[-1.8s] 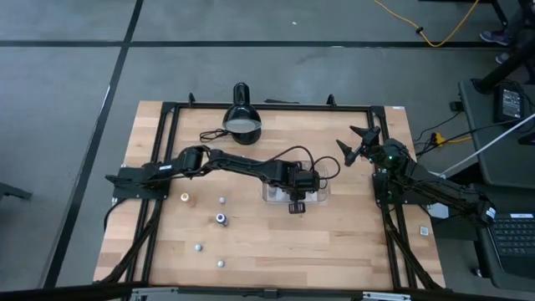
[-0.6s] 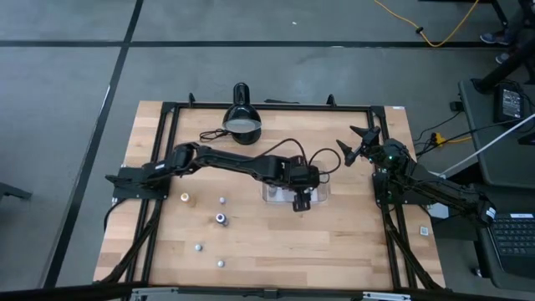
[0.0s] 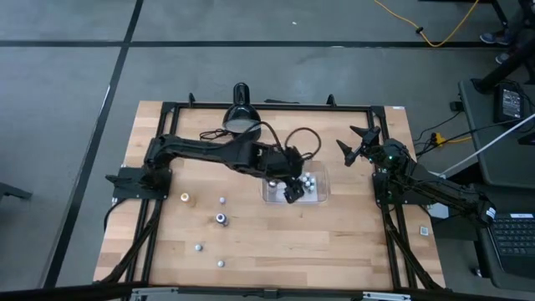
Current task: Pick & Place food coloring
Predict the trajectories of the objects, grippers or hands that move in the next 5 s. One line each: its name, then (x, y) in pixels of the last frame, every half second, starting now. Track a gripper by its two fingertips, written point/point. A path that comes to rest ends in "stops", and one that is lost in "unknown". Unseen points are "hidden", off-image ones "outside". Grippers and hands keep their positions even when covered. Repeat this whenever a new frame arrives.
robot's left gripper: (292, 167)/(301, 182) (245, 169)/(260, 180) (229, 183)/(245, 190) (216, 188)/(233, 191) (218, 196)/(234, 198) (218, 198)/(233, 200) (219, 198)/(230, 199) (219, 200)/(226, 200) (222, 201)/(225, 201) (236, 196)/(238, 197) (247, 197)/(249, 199)

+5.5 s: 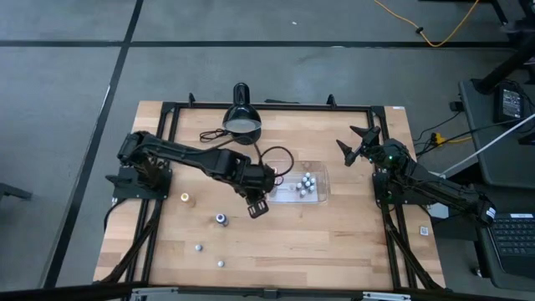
robot's left gripper: (261, 194)/(262, 197) (285, 186)/(286, 189) (296, 190)/(296, 192) (296, 191)/(296, 194) (296, 189)/(296, 193) (296, 187)/(297, 195) (291, 177)/(298, 191) (269, 190)/(284, 199) (246, 225)/(263, 233) (218, 254)/(233, 264) (215, 258)/(229, 269)

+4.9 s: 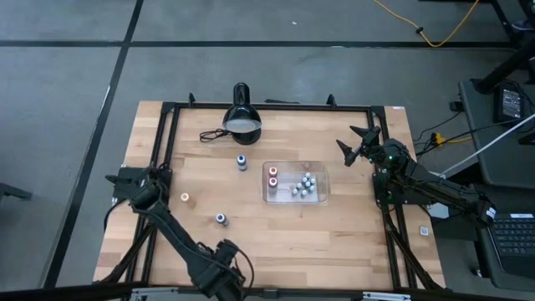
robot's left gripper: (215, 260)/(229, 270) (216, 258)/(228, 270) (219, 259)/(226, 267) (220, 263)/(226, 268) (222, 263)/(224, 266) (236, 257)/(239, 260) (265, 224)/(267, 228) (281, 192)/(284, 195) (291, 185)/(293, 188) stops

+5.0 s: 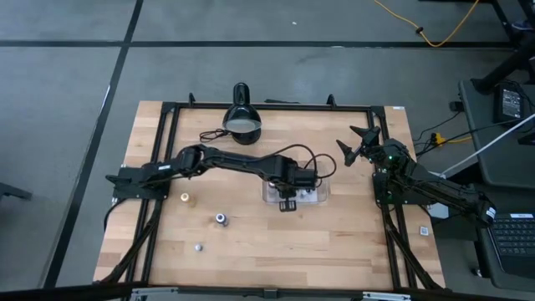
robot's left gripper: (290, 187)/(291, 190) (289, 191)/(289, 194) (289, 193)/(288, 197) (289, 193)/(288, 196) (289, 192)/(288, 197) (289, 192)/(288, 197) (291, 191)/(289, 195) (291, 190)/(289, 195) (288, 187)/(287, 192) (293, 176)/(293, 184) (263, 181)/(273, 195)

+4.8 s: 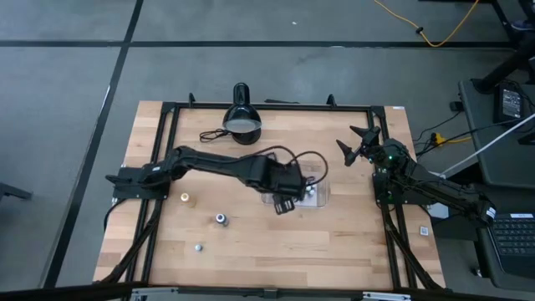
robot's left gripper: (281, 176)/(286, 189) (255, 200)/(267, 213) (233, 242)/(244, 257) (198, 232)/(208, 247) (194, 235)/(202, 249) (196, 238)/(204, 251) (195, 242)/(202, 255) (197, 244)/(202, 253) (200, 247)/(201, 250) (215, 248)/(215, 251) (239, 235)/(239, 237)

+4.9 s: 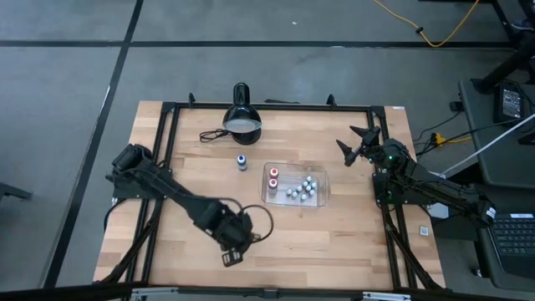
robot's left gripper: (234, 240)/(235, 243) (260, 215)/(261, 218) (286, 192)/(288, 194) (294, 178)/(295, 180) (293, 180)/(294, 181) (290, 180)/(291, 182) (290, 179)/(292, 184) (289, 174)/(293, 185) (289, 169)/(299, 180) (263, 165)/(276, 174) (248, 163)/(262, 169)

